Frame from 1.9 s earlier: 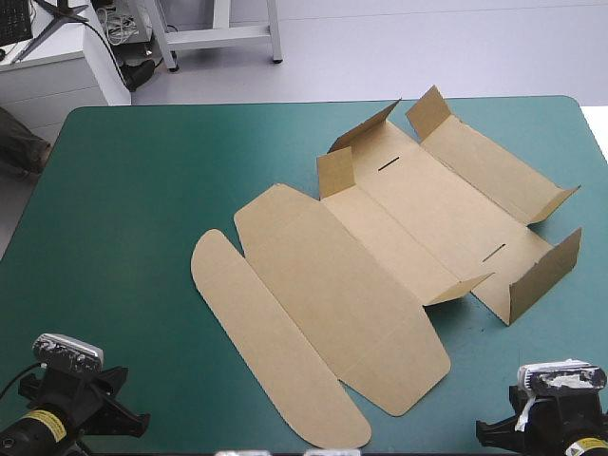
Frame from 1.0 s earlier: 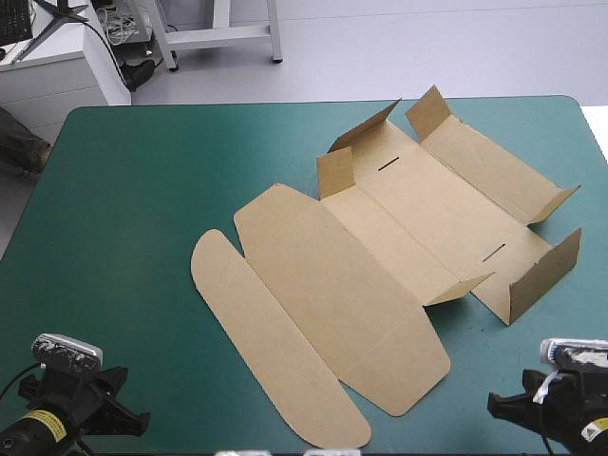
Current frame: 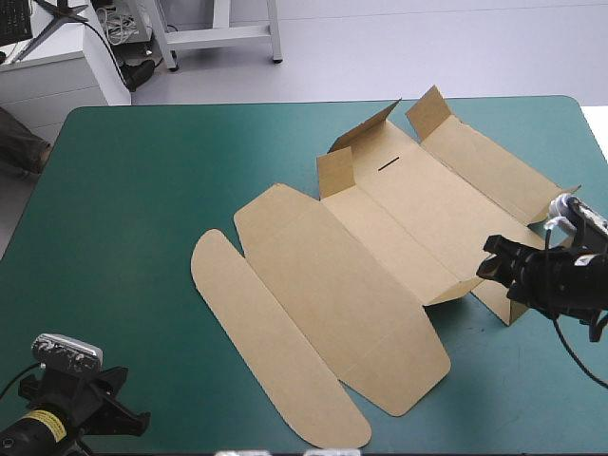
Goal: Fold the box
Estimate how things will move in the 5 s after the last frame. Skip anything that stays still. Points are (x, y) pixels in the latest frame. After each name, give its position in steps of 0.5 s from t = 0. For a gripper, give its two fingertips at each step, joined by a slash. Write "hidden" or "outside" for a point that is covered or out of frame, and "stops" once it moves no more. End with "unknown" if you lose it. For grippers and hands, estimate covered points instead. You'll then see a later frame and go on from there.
brown cardboard box: (385, 264) (385, 264) (385, 264) (385, 264) (385, 261) (384, 258) (338, 284) (301, 305) (296, 309) (293, 313) (293, 313)
right gripper: (480, 275)/(485, 262) (481, 290)/(471, 270) (481, 305)/(457, 278) (464, 293)/(451, 282) (468, 267)/(460, 260) (470, 239)/(468, 234) (380, 218)/(378, 220) (308, 204)/(306, 210) (297, 210)/(295, 216) (290, 212)/(288, 222) (338, 186)/(337, 205)

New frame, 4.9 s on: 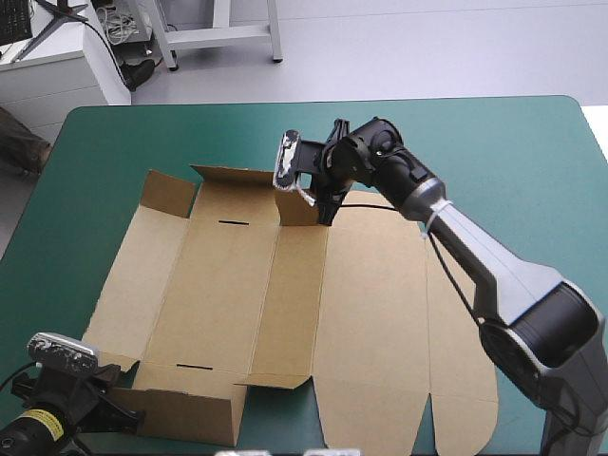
left gripper: (109, 374)/(117, 378) (109, 374)/(117, 378) (109, 373)/(117, 377) (109, 347)/(118, 351) (107, 279)/(115, 283) (67, 260)/(72, 265) (42, 241)/(47, 250) (70, 240)/(77, 255) (100, 283)/(105, 297) (126, 295)/(118, 304) (146, 297)/(137, 306)
right gripper: (313, 180)/(308, 204) (427, 206)/(436, 206) (523, 243)/(544, 223) (529, 310)/(557, 292) (527, 308)/(555, 291) (525, 306)/(554, 290) stops

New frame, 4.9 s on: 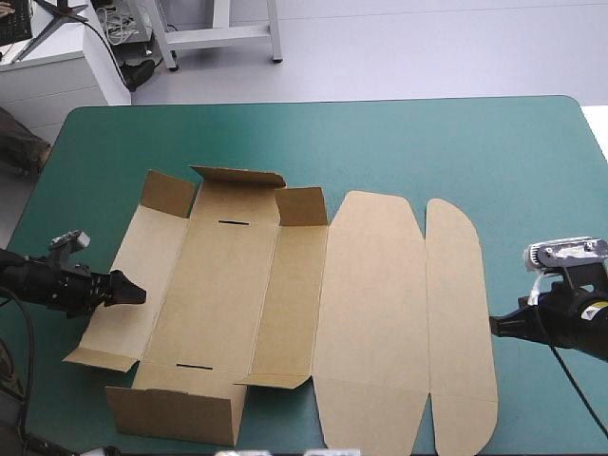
brown cardboard box: (293, 313) (294, 313) (295, 313) (301, 304) (341, 299) (371, 300) (383, 302) (399, 308) (411, 310) stops
left gripper: (145, 296)/(136, 306) (147, 300)/(140, 306) (148, 303)/(143, 306) (159, 271)/(153, 274) (215, 219)/(210, 218) (286, 191)/(284, 186) (335, 185)/(335, 178) (364, 186)/(364, 179) (378, 188)/(378, 182) stops
right gripper: (523, 306)/(552, 291) (523, 306)/(552, 291) (523, 306)/(552, 291) (521, 308)/(551, 293) (519, 312)/(550, 296) (517, 315)/(548, 298) (515, 316)/(546, 299) (516, 315)/(547, 298) (524, 301)/(552, 286) (540, 272)/(558, 262) (558, 240)/(573, 215)

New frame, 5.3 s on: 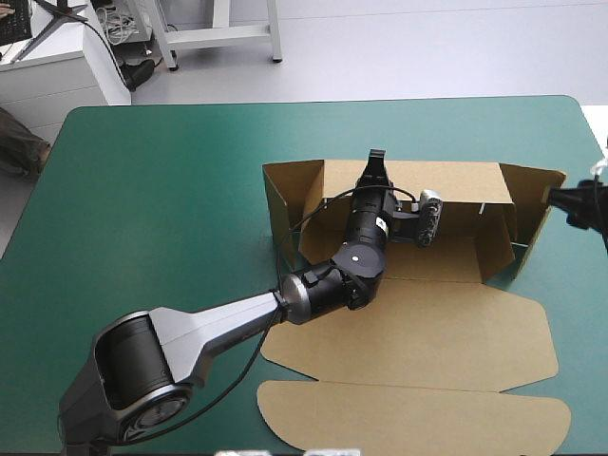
right gripper: (569, 222)/(582, 187) (541, 145)/(551, 126) (525, 154)/(534, 138) (521, 166)/(530, 150) (512, 200)/(531, 194) (502, 242)/(534, 246) (500, 246)/(522, 248) (489, 244)/(513, 250) (479, 242)/(504, 252) (471, 229)/(497, 242) (474, 225)/(491, 233)

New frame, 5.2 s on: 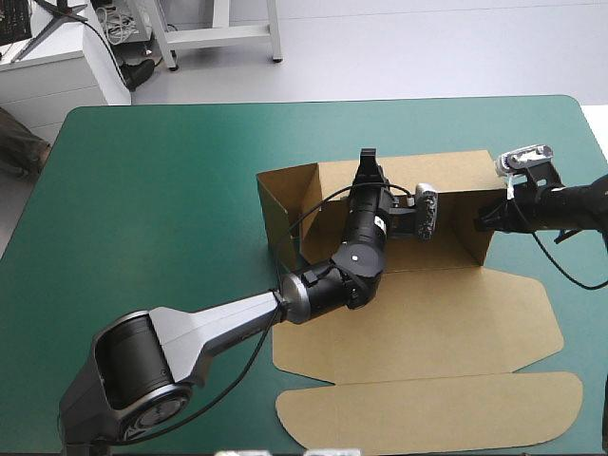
brown cardboard box: (408, 306) (406, 304) (404, 302) (398, 276) (380, 280) (358, 298) (352, 285) (348, 276) (348, 276) (350, 271) (367, 241)
left gripper: (372, 188)/(372, 181) (384, 193)/(387, 171) (397, 198)/(403, 161) (400, 182)/(411, 135) (231, 118)/(258, 88) (43, 120)/(104, 134) (48, 151)/(102, 164) (53, 173)/(102, 186) (57, 174)/(105, 187) (60, 177)/(108, 189) (70, 183)/(116, 193)
right gripper: (476, 223)/(489, 229) (476, 220)/(488, 226) (476, 217)/(487, 222) (475, 188)/(486, 194) (458, 179)/(469, 184) (435, 190)/(445, 193) (419, 173)/(429, 175) (410, 161)/(425, 162) (410, 174)/(435, 174) (405, 191)/(423, 189) (436, 164)/(446, 163)

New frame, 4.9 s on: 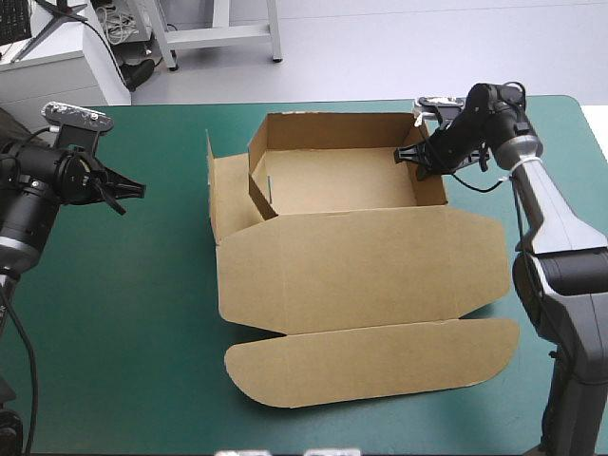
brown cardboard box: (355, 258) (392, 202) (404, 222) (395, 216) (376, 214) (358, 238) (339, 261) (317, 282) (290, 298) (279, 300) (276, 301)
left gripper: (64, 180)/(111, 192) (84, 189)/(125, 195) (92, 196)/(122, 203) (143, 177)/(148, 199) (182, 164)/(192, 177) (203, 165)/(209, 176) (225, 167)/(225, 175) (229, 178)/(223, 184) (211, 202)/(197, 207) (205, 209)/(184, 213) (190, 211)/(179, 210)
right gripper: (418, 178)/(427, 177) (477, 135)/(486, 135) (494, 147)/(503, 147) (490, 141)/(499, 141) (473, 140)/(482, 141) (443, 157)/(452, 157) (413, 174)/(423, 173) (381, 187)/(390, 186) (346, 195)/(355, 194) (340, 200)/(350, 198) (344, 202)/(353, 201)

